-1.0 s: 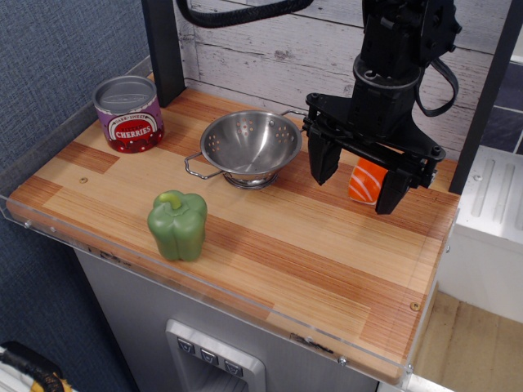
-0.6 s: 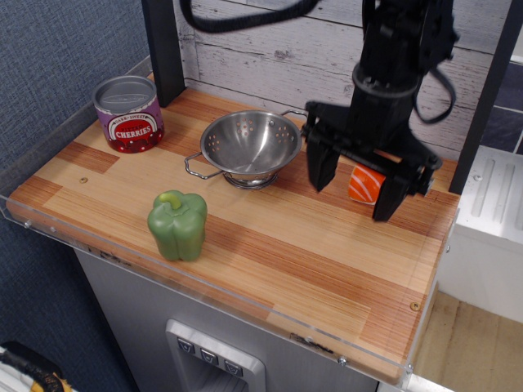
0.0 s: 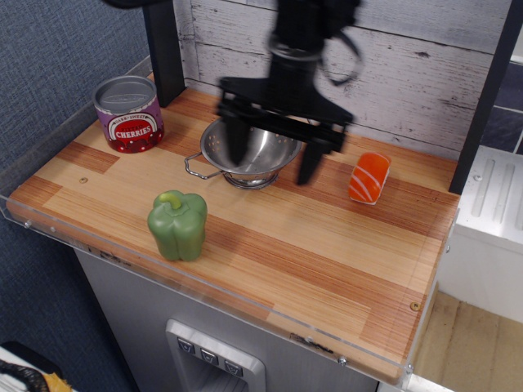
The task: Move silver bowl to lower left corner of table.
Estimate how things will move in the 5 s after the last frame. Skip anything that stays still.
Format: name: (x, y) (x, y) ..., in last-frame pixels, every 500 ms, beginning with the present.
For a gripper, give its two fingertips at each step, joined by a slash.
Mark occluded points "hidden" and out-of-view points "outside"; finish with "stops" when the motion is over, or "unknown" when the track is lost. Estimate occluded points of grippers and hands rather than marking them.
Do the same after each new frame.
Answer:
silver colander bowl: (250, 149) (250, 149) (250, 149) (250, 149) (249, 149) (251, 151) (221, 157) (173, 157) (134, 168) (112, 173) (99, 178)
black robot gripper: (236, 162)/(303, 183) (182, 140)/(243, 149) (177, 140)/(231, 145) (179, 156)/(230, 162) (193, 166)/(222, 167) (201, 158)/(214, 157) (173, 155)/(186, 154) (124, 159)/(137, 158) (84, 173)/(97, 171) (60, 183)/(73, 181) (43, 190)/(60, 191)

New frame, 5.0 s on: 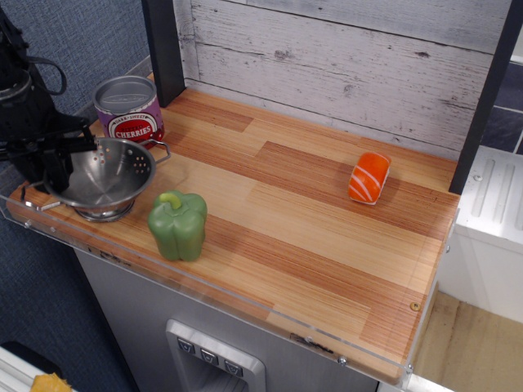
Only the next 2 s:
black robot gripper: (43, 190)/(60, 191) (24, 180)/(69, 177) (5, 162)/(69, 158) (48, 95)/(109, 97) (122, 21)/(176, 29)

